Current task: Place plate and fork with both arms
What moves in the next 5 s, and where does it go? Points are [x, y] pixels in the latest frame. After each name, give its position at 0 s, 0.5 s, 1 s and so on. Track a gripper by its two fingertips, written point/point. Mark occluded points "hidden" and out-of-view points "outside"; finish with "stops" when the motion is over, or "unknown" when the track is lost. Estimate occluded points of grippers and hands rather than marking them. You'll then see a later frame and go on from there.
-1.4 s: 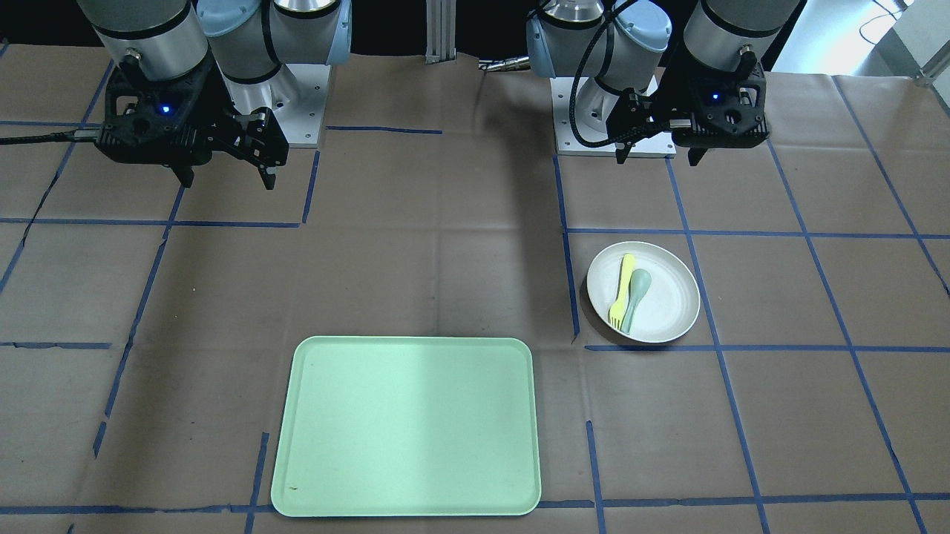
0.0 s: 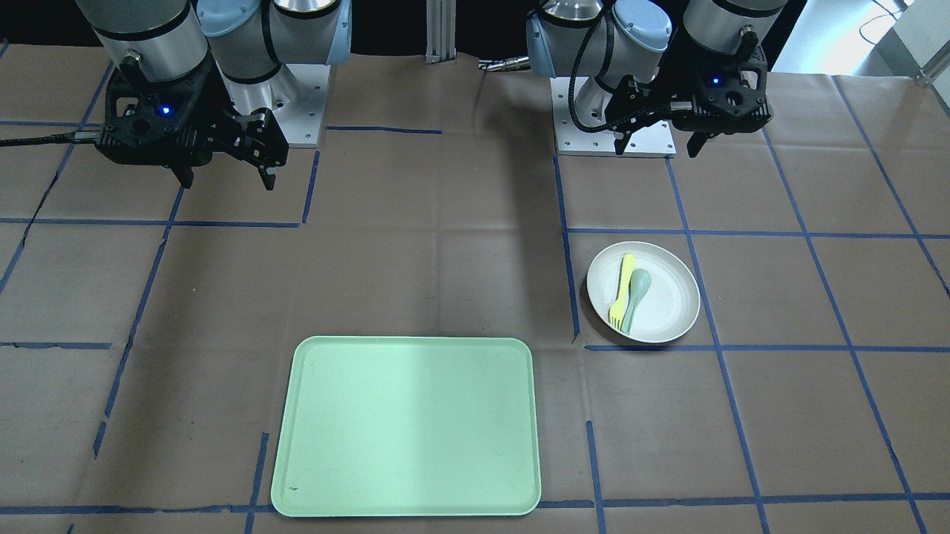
white plate: [643, 292] [643, 292] [643, 292] [643, 292] [643, 292] [643, 292] [643, 292] [643, 292] [632, 299] [572, 338] [513, 377]
yellow fork: [622, 291] [622, 291] [622, 291] [622, 291] [622, 291] [622, 291] [622, 291] [623, 291] [612, 298] [552, 338] [492, 378]
grey-green spoon: [635, 298] [635, 298] [635, 298] [635, 298] [635, 298] [635, 298] [635, 298] [635, 298] [624, 306] [566, 346] [507, 386]
robot's left gripper: [686, 153]/[620, 150] [674, 175]/[613, 173] [709, 208]/[654, 205] [734, 259]/[683, 254] [723, 285]/[680, 278] [709, 293]/[674, 288] [699, 294]/[677, 291] [690, 294]/[684, 293] [687, 297]/[686, 296] [659, 305]/[657, 305] [595, 349]/[593, 349]

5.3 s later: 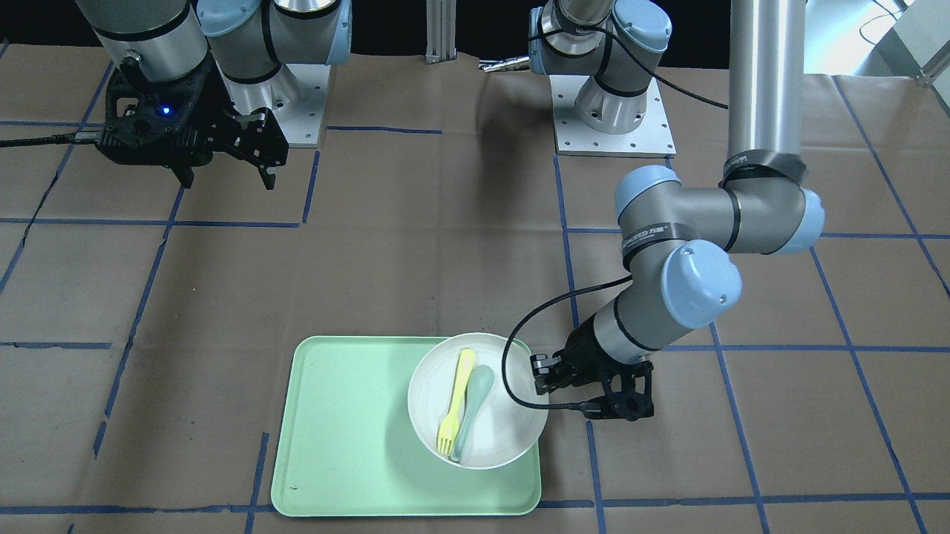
white plate: [477, 400] [448, 413] [420, 425] [419, 433] stops
yellow fork: [456, 402] [428, 414] [401, 426] [399, 434] stops
grey-green spoon: [472, 411] [443, 423] [416, 435] [414, 443] stops
robot's left gripper: [544, 387]/[542, 387] [492, 406]/[490, 406] [479, 415]/[477, 415] [477, 423]/[475, 423] [485, 422]/[467, 422] [544, 347]/[486, 346] [629, 204]/[562, 201] [649, 130]/[582, 126] [650, 149]/[585, 145] [657, 150]/[591, 146] [673, 151]/[608, 150]
robot's right gripper: [264, 182]/[187, 179] [264, 182]/[187, 179] [264, 182]/[187, 179] [264, 182]/[187, 179] [263, 182]/[186, 179] [264, 182]/[186, 179] [265, 182]/[188, 180] [263, 189]/[184, 186] [263, 247]/[180, 241] [332, 332]/[250, 325] [390, 375]/[314, 366]

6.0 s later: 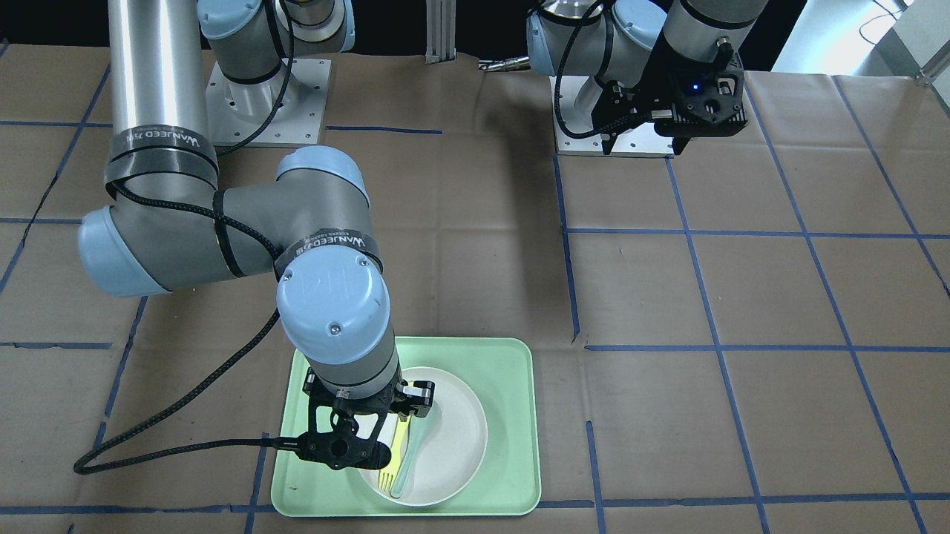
robot's right gripper: [398, 414]/[350, 407] [413, 434]/[371, 428] [411, 441]/[376, 436] [406, 444]/[375, 439] [406, 445]/[375, 440] [404, 445]/[375, 441] stops

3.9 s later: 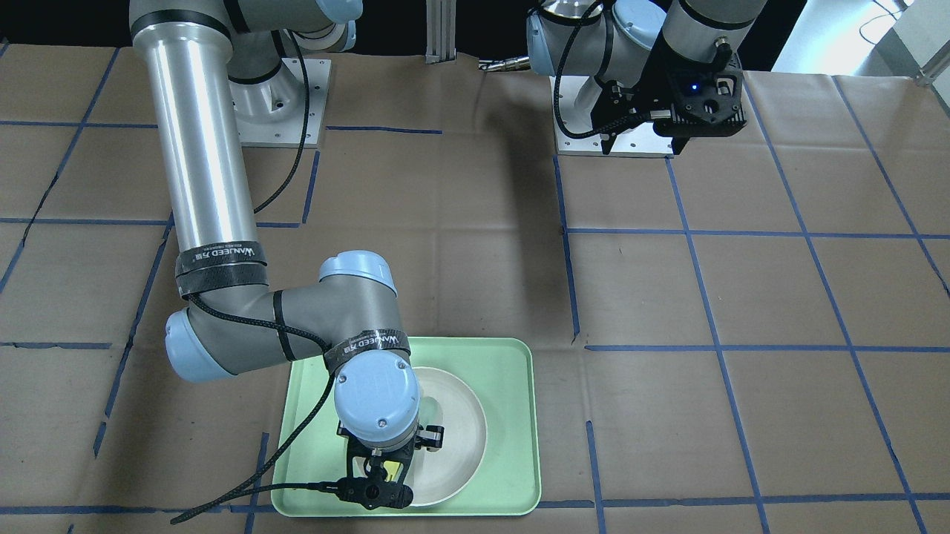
yellow fork: [401, 436] [401, 436] [401, 436] [397, 434] [395, 429] [384, 417] [361, 408] [322, 406] [307, 414] [315, 428] [316, 429]
robot's right gripper: [403, 445]/[375, 441] [403, 445]/[375, 440] [400, 444]/[378, 441] [395, 445]/[386, 443] [395, 446]/[386, 444] [386, 425]/[376, 424] [354, 412]/[343, 411] [303, 404]/[293, 404] [309, 430]/[300, 429] [313, 435]/[304, 434] [316, 437]/[284, 434]

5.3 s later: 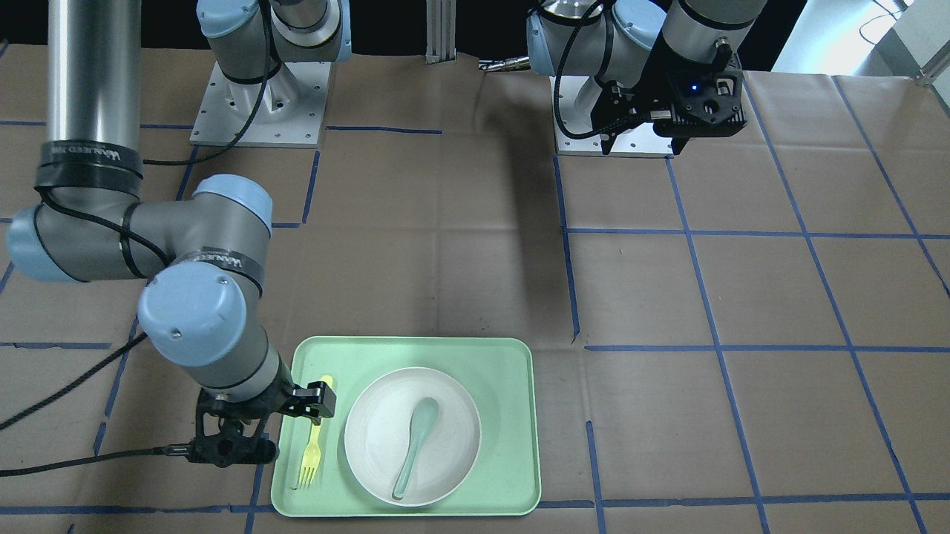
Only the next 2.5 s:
robot's right gripper: [308, 423]/[253, 421] [249, 337]/[173, 335] [229, 218]/[148, 212] [254, 180]/[179, 173] [256, 190]/[181, 184] [252, 201]/[175, 194]

